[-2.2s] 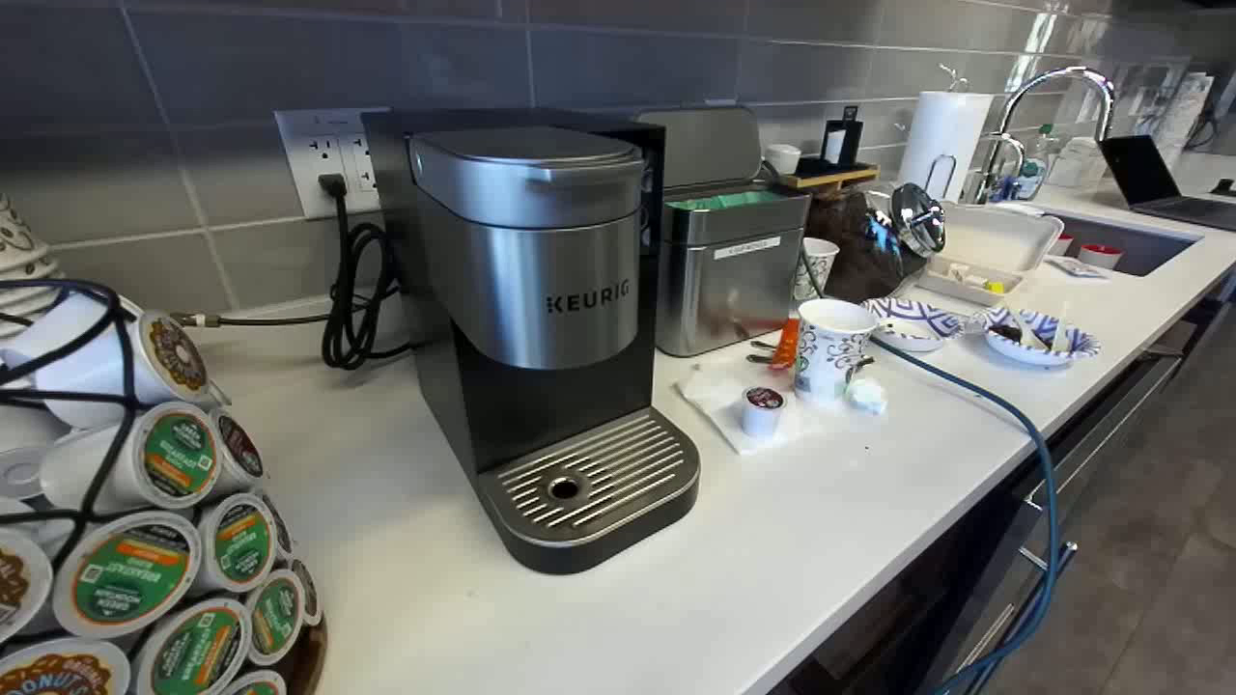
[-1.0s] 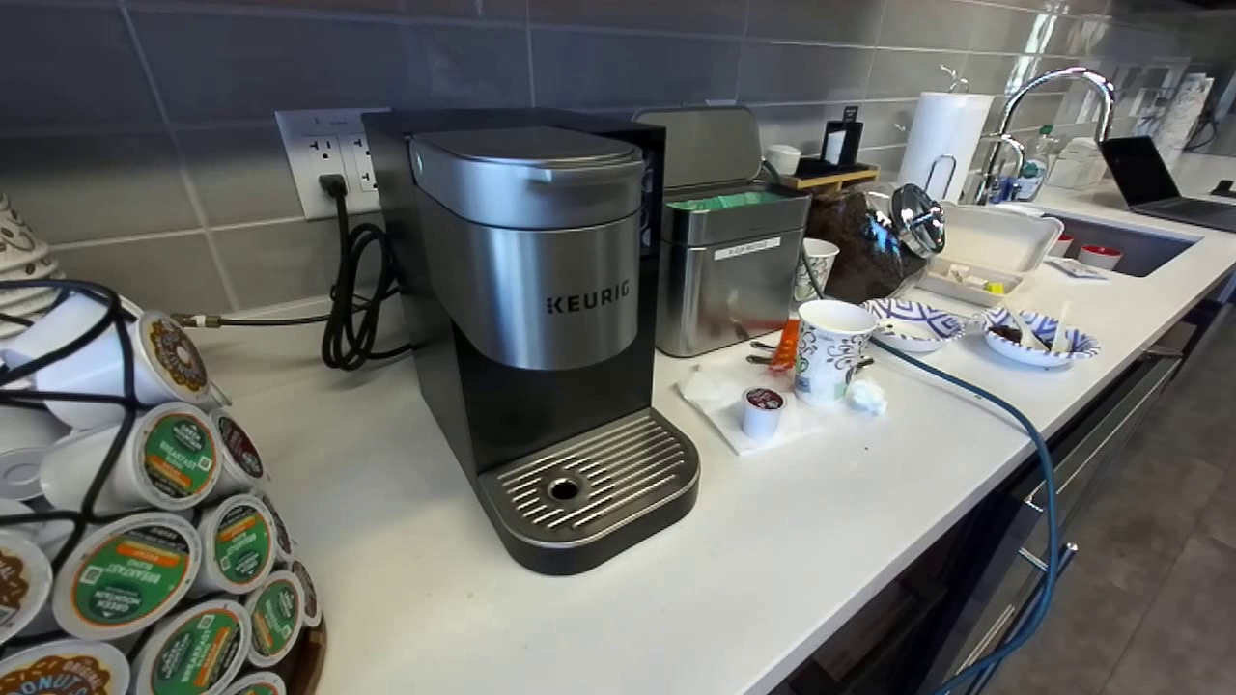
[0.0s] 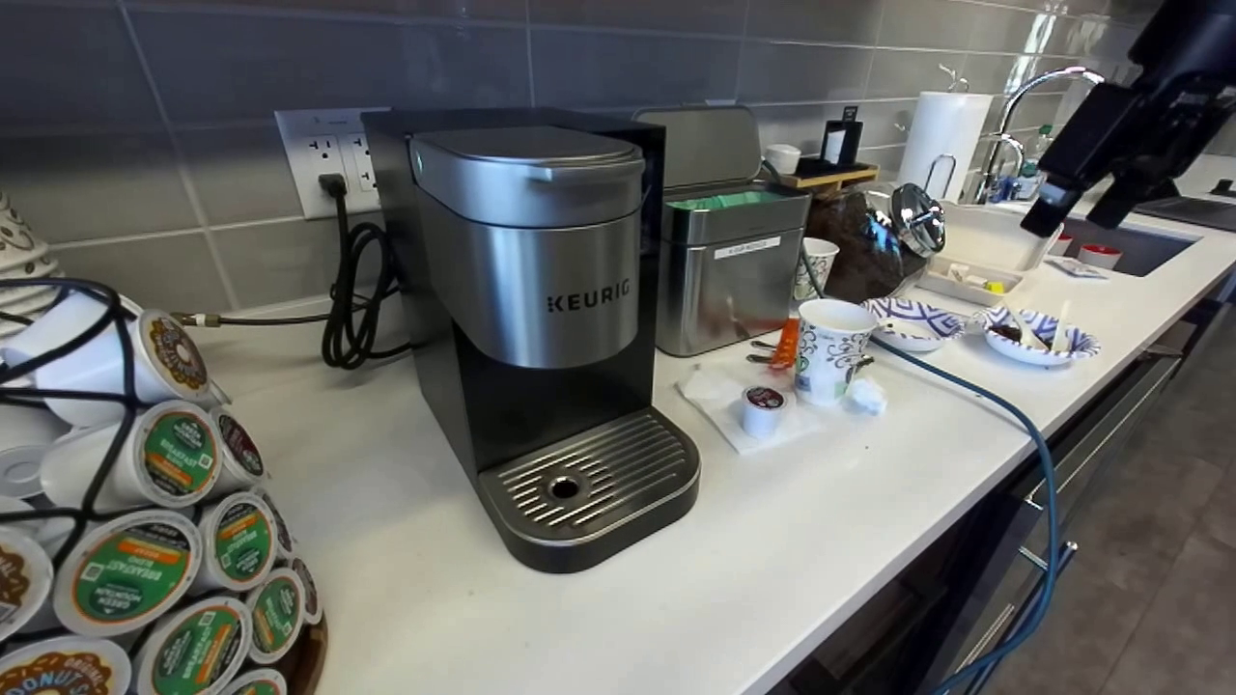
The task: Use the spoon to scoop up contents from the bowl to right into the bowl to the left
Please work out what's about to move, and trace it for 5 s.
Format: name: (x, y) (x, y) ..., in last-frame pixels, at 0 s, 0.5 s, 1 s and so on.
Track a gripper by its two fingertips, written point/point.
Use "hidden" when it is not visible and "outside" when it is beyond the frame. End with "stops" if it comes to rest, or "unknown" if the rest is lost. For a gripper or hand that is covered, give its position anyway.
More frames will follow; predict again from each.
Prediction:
gripper: (1096, 225)/(1037, 234) (1094, 208)/(1075, 202) (1092, 213)/(1062, 200) (1095, 280)/(1047, 265) (1060, 269)/(1007, 265) (1054, 274)/(998, 268) (1037, 292)/(980, 282) (1034, 309)/(977, 301) (1025, 304)/(978, 297) (1009, 304)/(990, 303) (1011, 291)/(1003, 291)

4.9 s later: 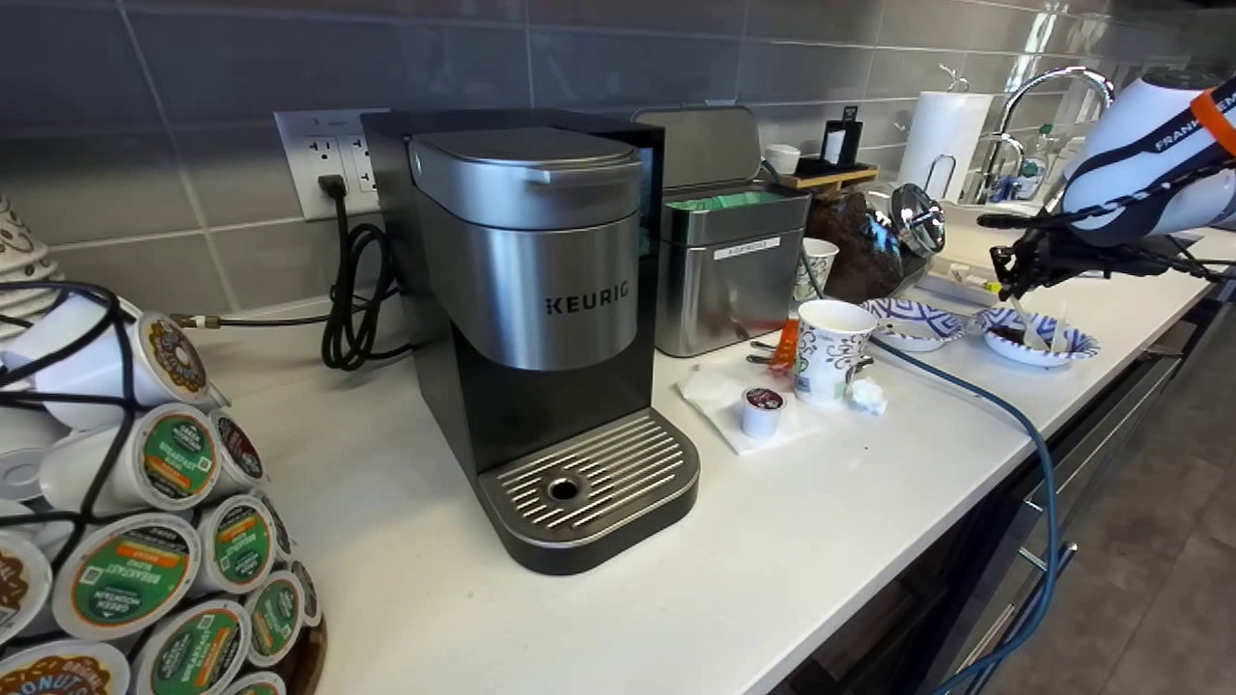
white plastic spoon: (1022, 322) (1014, 289) (1012, 282) (1008, 289) (1012, 305) (1012, 307) (1012, 309) hidden hidden hidden hidden
gripper: (1010, 298)/(1002, 297) (1009, 255)/(1001, 254) (1016, 238)/(1009, 237) (1013, 242)/(1005, 240) (1024, 249)/(1016, 248) (1023, 254)/(1015, 253) (1031, 244)/(1022, 243) (1052, 232)/(1044, 231) (1033, 250)/(1025, 249) (1008, 249)/(1000, 248) (992, 266)/(984, 266)

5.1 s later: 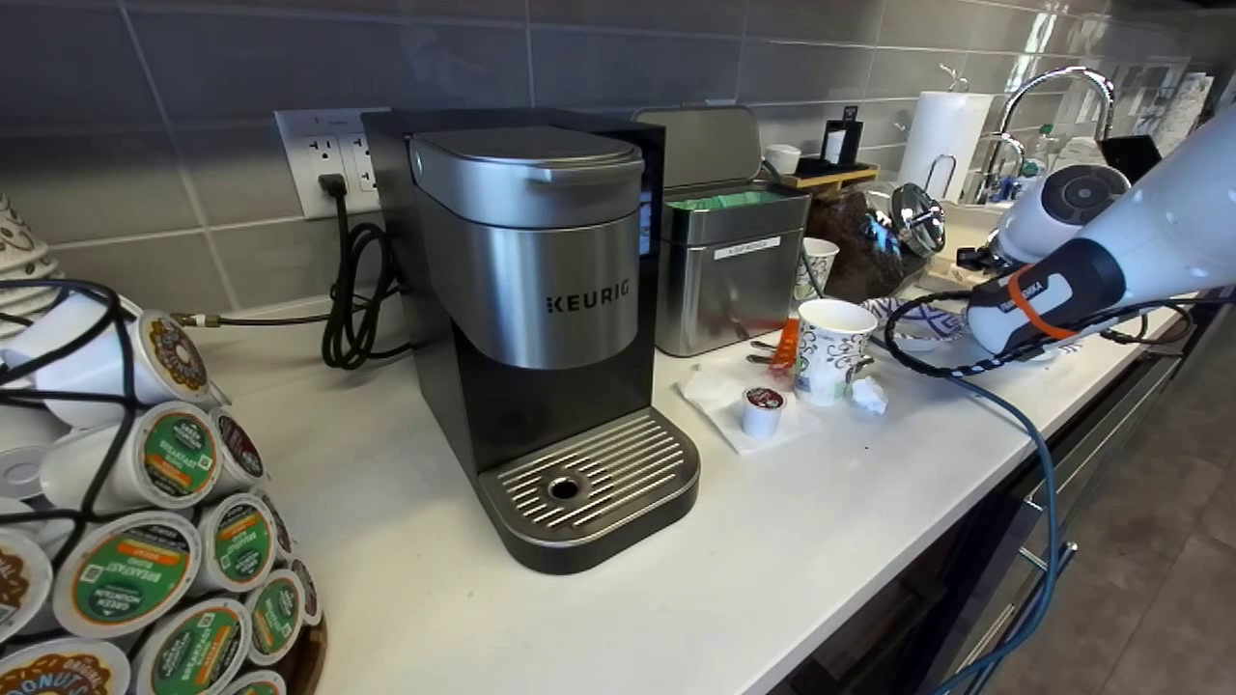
white plastic spoon: hidden (1020, 328) (1015, 324) (1010, 320) (1005, 307) (1012, 281) (1008, 284) (990, 264) (973, 244) (956, 236) (942, 240)
gripper: (993, 271)/(985, 271) (1011, 301)/(1002, 302) (1020, 317)/(1011, 317) (1003, 309)/(995, 309) (996, 297)/(988, 296) (1004, 269)/(996, 269) (1002, 272)/(994, 272) (986, 250)/(977, 250) (968, 227)/(959, 227) (958, 211)/(949, 210) (949, 214)/(940, 214)

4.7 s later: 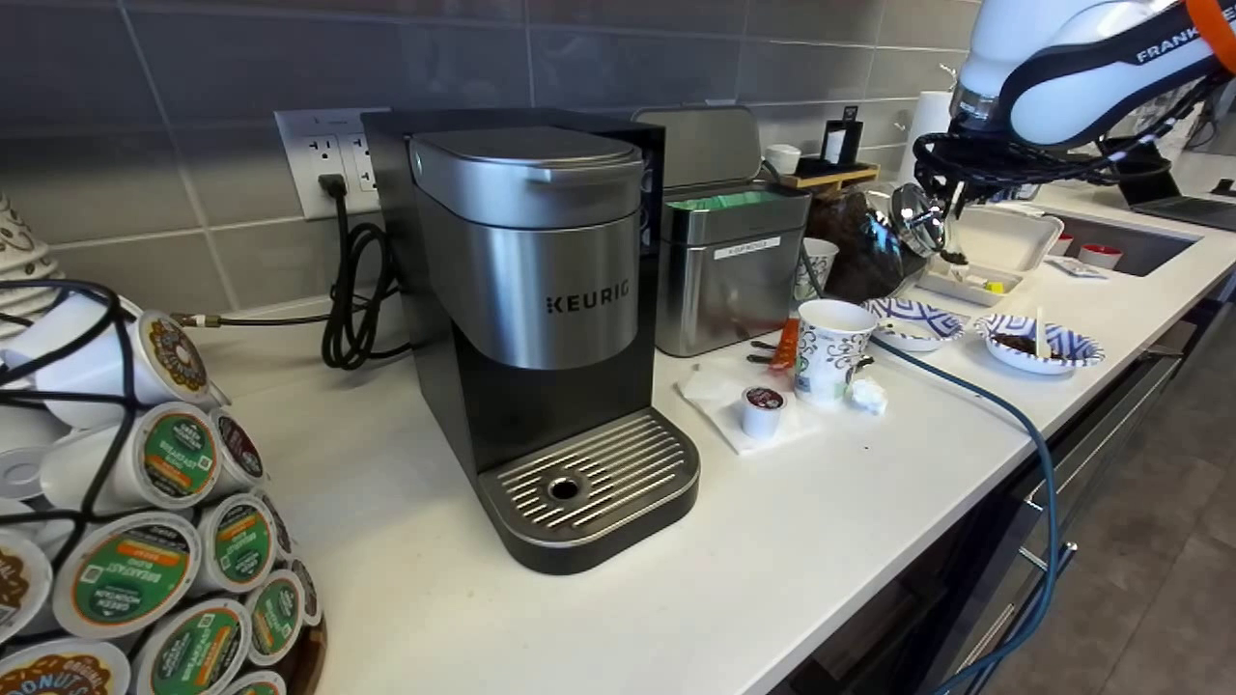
white plastic spoon: (950, 236) (937, 243) (925, 256) (913, 269) (913, 272) (912, 275) (917, 274) (923, 270) (930, 266) (952, 247) (986, 291)
gripper: (954, 213)/(946, 213) (947, 211)/(939, 211) (948, 199)/(940, 199) (936, 180)/(928, 179) (932, 170)/(924, 169) (933, 164)/(925, 162) (954, 177)/(946, 176) (966, 174)/(957, 172) (969, 173)/(961, 170) (968, 207)/(961, 204) (1008, 280)/(1000, 278)

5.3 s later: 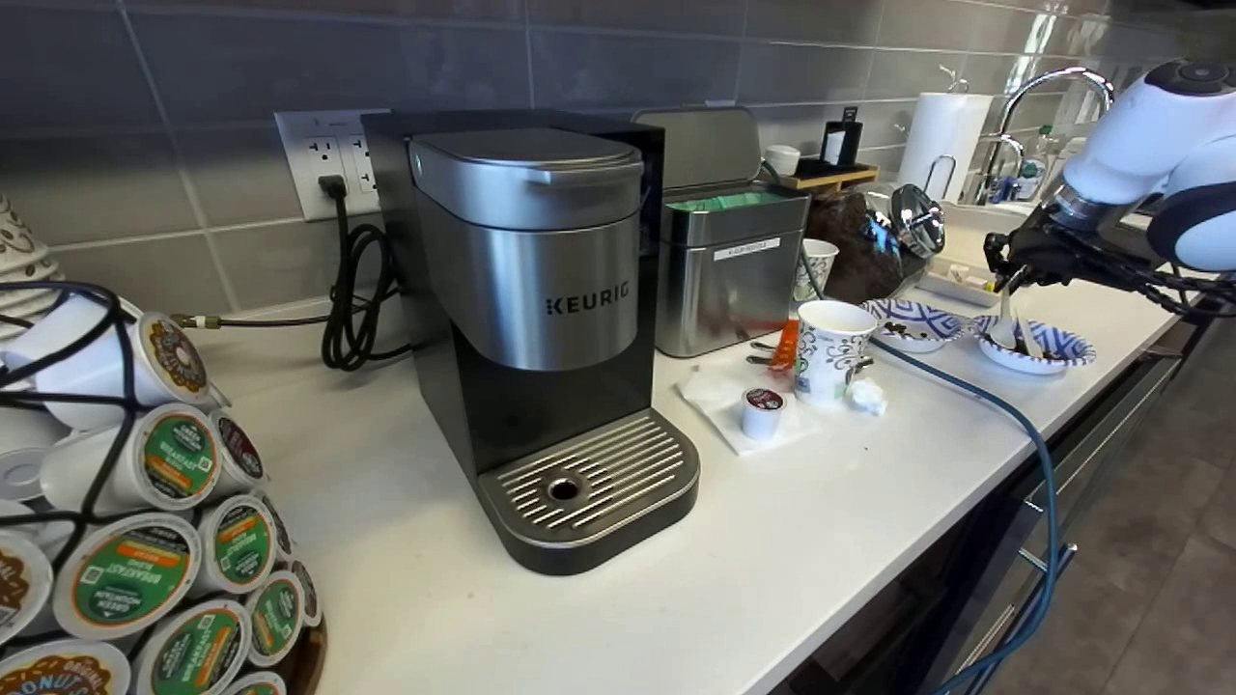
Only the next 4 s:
white plastic spoon: (1004, 317) (1026, 280) (1026, 282) (1024, 295) (1016, 313) (1014, 324) stops
gripper: (1005, 289)/(997, 287) (1027, 255)/(1019, 253) (1022, 258)/(1014, 257) (1019, 264)/(1010, 264) (1011, 274)/(1002, 274) (1007, 283)/(999, 284) (1037, 279)/(998, 281) (1075, 247)/(1010, 245) (1085, 251)/(1017, 249)

